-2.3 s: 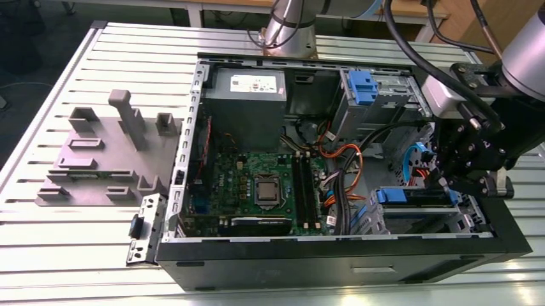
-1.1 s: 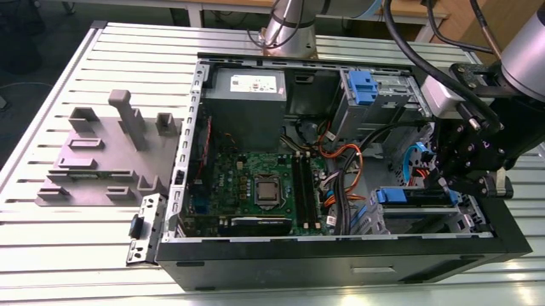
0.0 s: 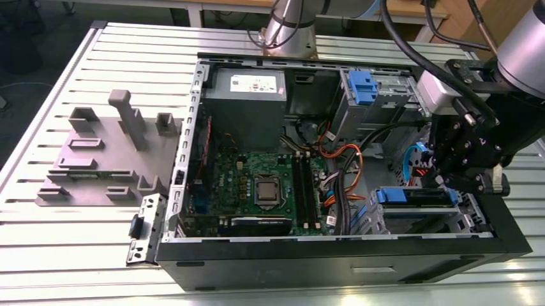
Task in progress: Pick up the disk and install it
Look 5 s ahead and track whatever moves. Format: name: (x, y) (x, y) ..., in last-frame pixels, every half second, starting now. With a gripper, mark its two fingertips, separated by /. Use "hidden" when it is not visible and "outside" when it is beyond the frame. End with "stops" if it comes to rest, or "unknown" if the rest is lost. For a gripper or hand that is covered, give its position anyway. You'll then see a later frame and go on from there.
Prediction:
gripper: (429, 184)/(429, 185) (432, 180)/(432, 180) (437, 172)/(437, 173) (441, 164)/(441, 164) (439, 157)/(439, 158) (436, 155)/(436, 156) (433, 155)/(433, 155) (431, 152)/(431, 152) (430, 155)/(432, 159) (426, 151)/(434, 166) (424, 151)/(432, 166)

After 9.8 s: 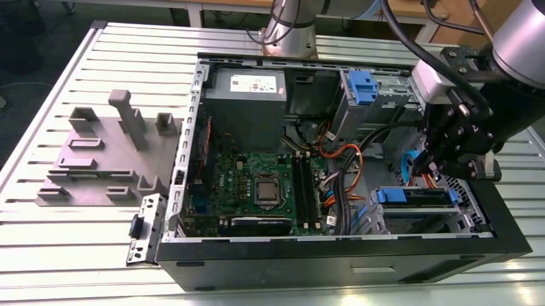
gripper: (421, 166)/(423, 170) (422, 170)/(424, 174) (422, 170)/(424, 174) (423, 171)/(424, 175) (423, 173)/(425, 177) (424, 176)/(426, 180) (424, 179)/(426, 183) (424, 182)/(426, 186) (424, 183)/(425, 188) stops

